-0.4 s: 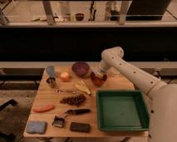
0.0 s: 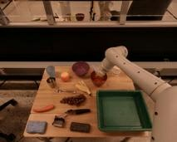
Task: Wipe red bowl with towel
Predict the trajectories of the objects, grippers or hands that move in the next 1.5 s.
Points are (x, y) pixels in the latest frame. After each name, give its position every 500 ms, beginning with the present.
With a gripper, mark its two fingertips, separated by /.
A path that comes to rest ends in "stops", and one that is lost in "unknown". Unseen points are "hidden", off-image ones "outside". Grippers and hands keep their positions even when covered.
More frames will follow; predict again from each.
white towel: (97, 72) (96, 71) (95, 72) (96, 77)
robot's right gripper: (98, 73)/(98, 72) (97, 76)/(99, 69) (94, 79)/(99, 65) (93, 79)/(97, 64)

